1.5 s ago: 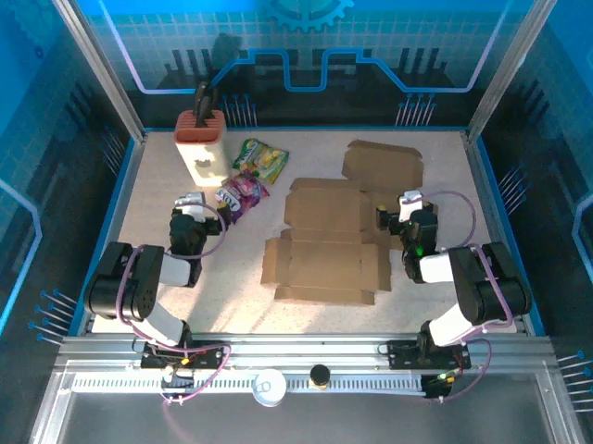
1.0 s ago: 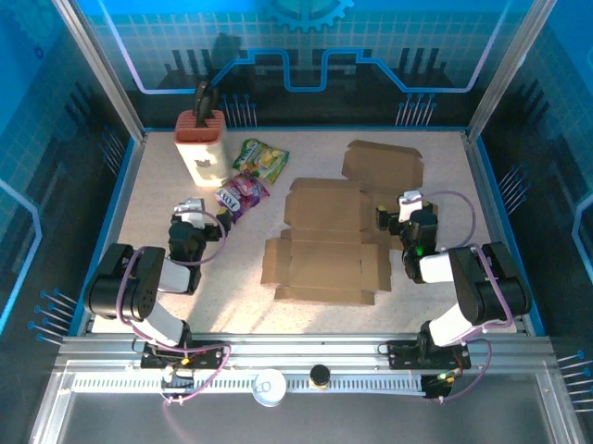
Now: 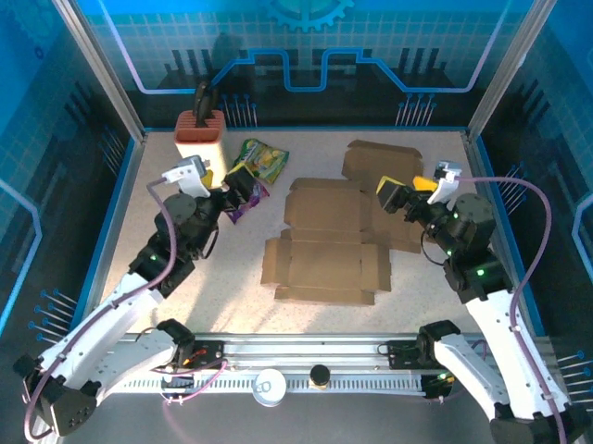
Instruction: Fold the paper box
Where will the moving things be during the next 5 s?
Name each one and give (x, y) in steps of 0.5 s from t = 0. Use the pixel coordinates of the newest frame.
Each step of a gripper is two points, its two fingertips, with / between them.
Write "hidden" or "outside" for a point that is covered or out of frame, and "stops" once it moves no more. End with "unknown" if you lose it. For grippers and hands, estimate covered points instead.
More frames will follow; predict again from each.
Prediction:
brown cardboard box: (326, 243) (326, 243) (326, 243) (326, 243) (327, 243) (328, 242) (328, 242) (329, 238) (330, 233) (331, 228) (332, 228)
robot's left gripper: (214, 172)/(246, 166) (257, 262)/(275, 253) (262, 290)/(276, 278) (269, 288)/(279, 276) (273, 283)/(280, 272) (273, 288)/(281, 274) (272, 285)/(280, 270) (276, 282)/(282, 272) (283, 265)/(283, 265) (284, 259)/(284, 259) (286, 260)/(286, 260)
robot's right gripper: (385, 178)/(414, 179) (375, 235)/(399, 241) (362, 257)/(383, 262) (359, 256)/(379, 262) (356, 257)/(375, 263) (355, 257)/(374, 263) (354, 258)/(373, 264) (353, 260)/(372, 266) (340, 277)/(356, 283) (326, 274)/(337, 286) (333, 265)/(337, 276)

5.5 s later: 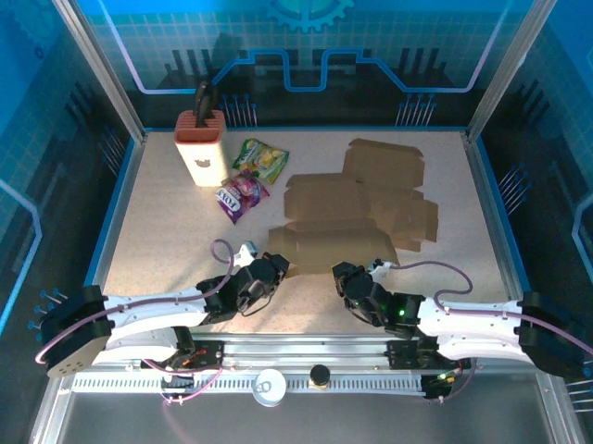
brown cardboard box: (329, 228) (334, 209) (345, 201) (332, 200) (331, 229) (328, 253) (328, 257) (329, 255) (331, 251) (335, 249) (337, 248)
robot's left gripper: (286, 260)/(286, 260) (276, 261)/(289, 245) (233, 240)/(253, 230) (231, 241)/(249, 237) (221, 248)/(238, 242) (220, 254)/(237, 248) (229, 258)/(249, 257) (247, 250)/(265, 253) (260, 251)/(274, 257) (272, 256)/(281, 262) (277, 256)/(285, 262)
robot's right gripper: (335, 265)/(335, 267) (336, 244)/(336, 244) (340, 194)/(340, 194) (340, 195)/(340, 195) (320, 197)/(320, 197) (314, 218)/(314, 218) (314, 222)/(314, 222) (312, 218)/(312, 218) (310, 216)/(310, 216) stops

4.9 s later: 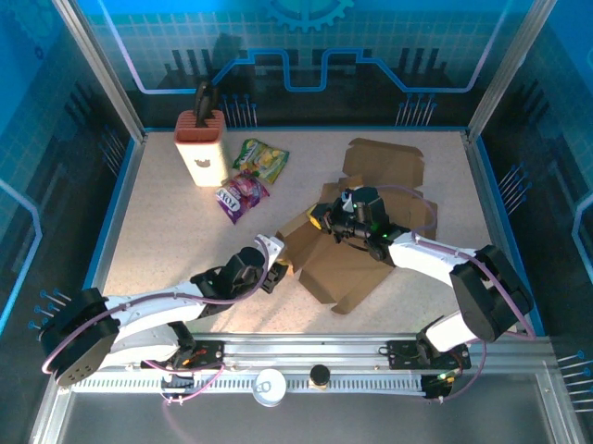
brown cardboard box: (337, 249) (334, 246) (331, 250) (330, 249) (329, 248) (328, 248) (329, 247) (328, 245) (327, 242) (312, 239) (303, 238)
robot's left gripper: (276, 257)/(285, 263) (280, 248)/(290, 254) (275, 243)/(287, 248) (274, 244)/(284, 248) (277, 240)/(286, 243) (277, 237)/(286, 238) (281, 234)/(281, 234) (281, 228)/(288, 229) (279, 228)/(280, 228) (259, 214)/(260, 214) (258, 211)/(258, 211)
robot's right gripper: (309, 214)/(309, 214) (308, 213)/(308, 213) (307, 216)/(307, 216) (307, 216)/(307, 216) (308, 214)/(308, 214) (309, 213)/(309, 213) (312, 211)/(312, 211) (314, 211)/(314, 211) (314, 209)/(314, 214) (335, 187)/(342, 202) (351, 188)/(360, 197)

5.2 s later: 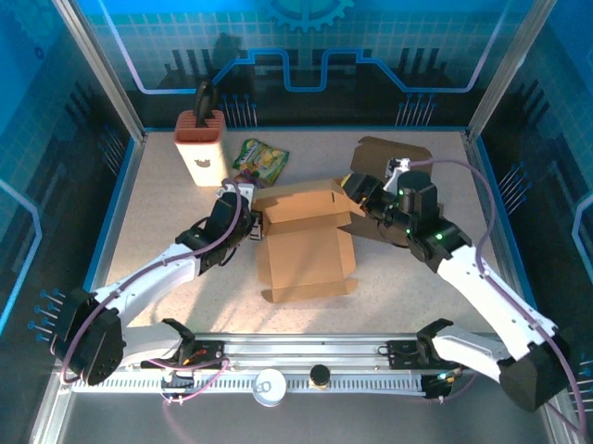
brown cardboard box: (304, 239) (309, 233) (312, 225) (312, 225) (313, 223) (313, 205) (315, 206) (313, 210) (315, 217) stops
robot's left gripper: (257, 215)/(258, 215) (261, 212)/(261, 212) (260, 206)/(260, 206) (262, 206)/(262, 206) (264, 208)/(264, 208) (264, 197)/(265, 197) (271, 195)/(271, 195) (271, 197)/(271, 197) (270, 199)/(270, 199) stops
robot's right gripper: (346, 181)/(355, 190) (332, 182)/(347, 193) (354, 199)/(365, 207) (349, 198)/(356, 204) (334, 193)/(341, 198) (378, 138)/(387, 140) (360, 149)/(365, 149) (345, 163)/(351, 160) (334, 171)/(344, 164) (329, 176)/(340, 168) (325, 174)/(337, 167)

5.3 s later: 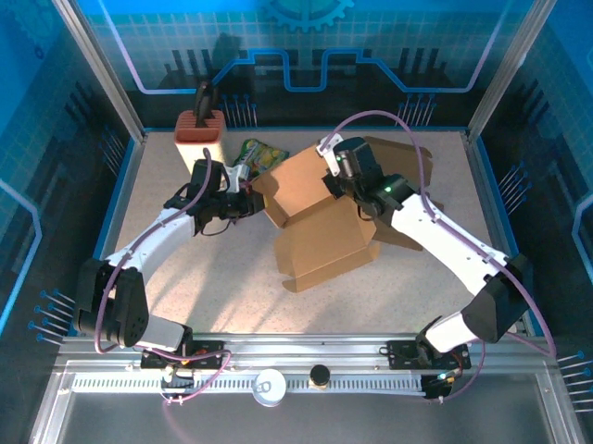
brown cardboard box: (318, 215) (318, 213) (319, 213) (319, 215) (317, 231) (314, 242) stops
robot's left gripper: (267, 204)/(267, 204) (267, 202)/(267, 202) (268, 202)/(268, 201) (271, 202)/(271, 202) (269, 205)/(269, 205) (274, 222)/(276, 222) stops
robot's right gripper: (334, 168)/(336, 167) (333, 162)/(335, 160) (335, 159)/(336, 159) (341, 161)/(342, 161) (341, 174)/(341, 174) (337, 196)/(338, 196) stops

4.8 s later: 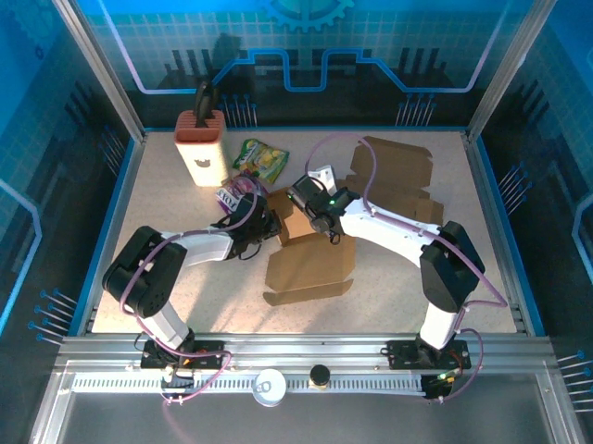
brown cardboard box: (312, 241) (318, 235) (323, 228) (330, 219) (329, 228) (314, 247) (308, 252) (310, 249) (313, 249) (314, 245) (314, 241)
robot's left gripper: (276, 223)/(276, 223) (263, 228)/(279, 222) (249, 227)/(267, 219) (234, 225)/(252, 217) (249, 257)/(263, 253) (266, 263)/(279, 260) (266, 263)/(279, 259) (268, 256)/(282, 251) (270, 251)/(285, 247) (249, 244)/(269, 239) (243, 250)/(264, 247)
robot's right gripper: (339, 198)/(340, 198) (339, 199)/(340, 199) (356, 206)/(356, 206) (370, 243)/(370, 243) (353, 271)/(353, 272) (330, 276)/(335, 286) (338, 254)/(348, 271) (282, 229)/(301, 227) (282, 234)/(289, 232) (299, 211)/(299, 211) (323, 205)/(323, 205)

